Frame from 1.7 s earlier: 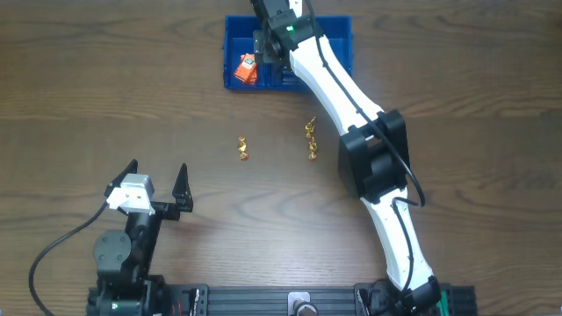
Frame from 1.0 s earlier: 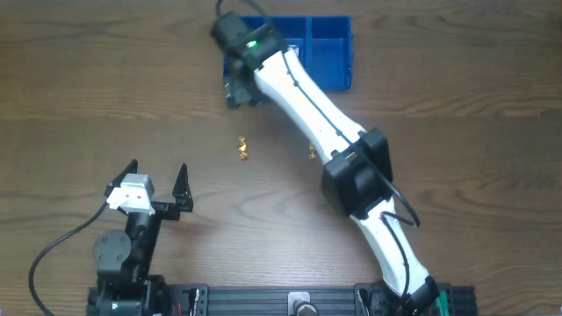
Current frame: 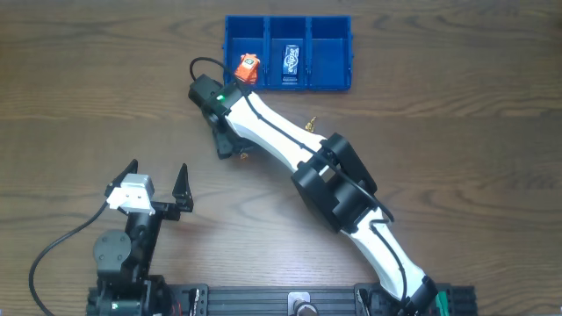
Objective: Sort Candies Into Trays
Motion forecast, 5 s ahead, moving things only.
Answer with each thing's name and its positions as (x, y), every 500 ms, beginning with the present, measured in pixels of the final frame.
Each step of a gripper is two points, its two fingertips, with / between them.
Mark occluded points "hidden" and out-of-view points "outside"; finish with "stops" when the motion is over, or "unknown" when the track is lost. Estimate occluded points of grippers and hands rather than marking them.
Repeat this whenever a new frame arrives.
robot's right gripper: (231, 147)/(258, 141) (232, 145)/(250, 140) (234, 143)/(248, 139) (237, 142)/(245, 140) (237, 142)/(245, 140) (238, 142)/(244, 140) (237, 137)/(243, 136) (282, 52)/(289, 52) outside (333, 11)/(339, 12) (321, 11)/(355, 14)

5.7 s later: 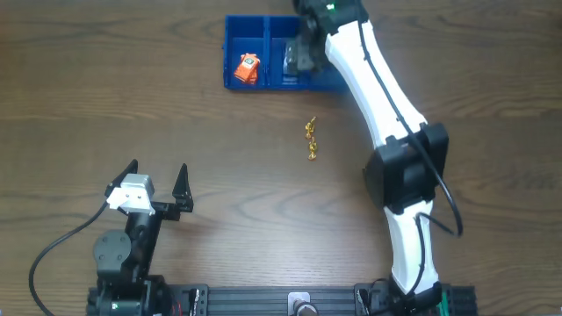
gold wrapped candy: (313, 148) (313, 148) (313, 148) (313, 148) (313, 148) (313, 148) (319, 129) hidden hidden hidden hidden
robot's right gripper: (302, 63)/(345, 62) (293, 136)/(334, 133) (291, 146)/(329, 145) (299, 146)/(320, 146) (305, 146)/(320, 146) (309, 146)/(317, 146) (319, 132)/(325, 131) (332, 7)/(340, 8) (337, 50)/(344, 50) (336, 56)/(347, 57) (321, 54)/(362, 57)

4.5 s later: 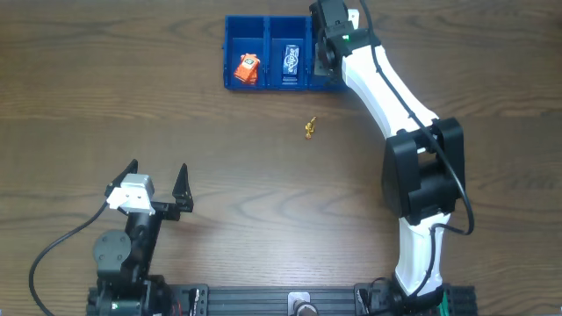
robot's right gripper: (336, 56)/(347, 57) (321, 54)/(362, 57) (300, 86)/(342, 87) (291, 115)/(330, 115) (295, 122)/(327, 123) (302, 124)/(317, 124) (304, 122)/(310, 123) (307, 85)/(313, 86) (343, 25)/(350, 26) (336, 46)/(343, 46) (322, 50)/(354, 53)

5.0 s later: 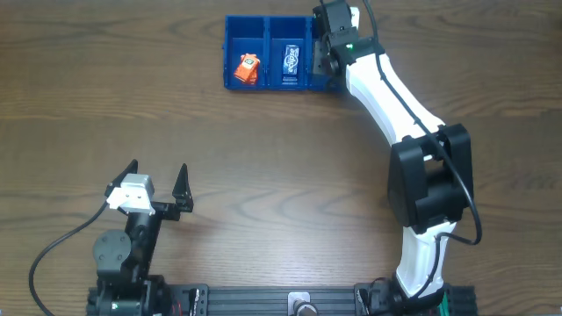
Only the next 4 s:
robot's right gripper: (322, 50)/(354, 53) (318, 55)/(359, 57) (386, 52)/(437, 59) (431, 117)/(488, 128) (417, 160)/(473, 166) (398, 153)/(447, 155) (397, 156)/(445, 160) stops

